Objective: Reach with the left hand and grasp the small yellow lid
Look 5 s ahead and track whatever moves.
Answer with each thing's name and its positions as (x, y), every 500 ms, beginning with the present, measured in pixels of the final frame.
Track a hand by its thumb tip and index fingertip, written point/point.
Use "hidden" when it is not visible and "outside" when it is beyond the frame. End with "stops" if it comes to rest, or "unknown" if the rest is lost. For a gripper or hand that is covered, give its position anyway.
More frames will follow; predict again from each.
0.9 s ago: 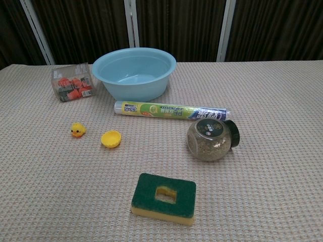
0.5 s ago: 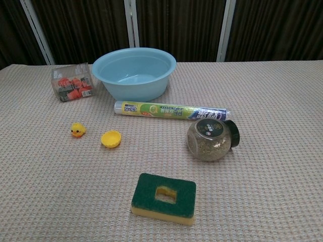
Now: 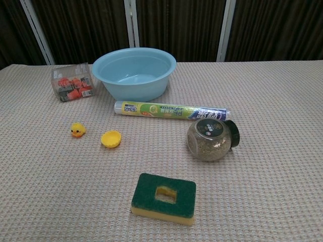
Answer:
small yellow rubber duck: (78, 130) (78, 130) (78, 130) (78, 130) (78, 130) (78, 130) (78, 127) (84, 115) (105, 128) (108, 135) (110, 136)
left robot hand: outside outside (0, 117)/(10, 93) (49, 126)/(56, 106) (73, 133)/(77, 115) (79, 138)/(81, 122) (80, 132)/(83, 123) (89, 119)/(91, 112) (111, 132)/(113, 125) (114, 140)/(115, 132) (116, 138)/(122, 118)

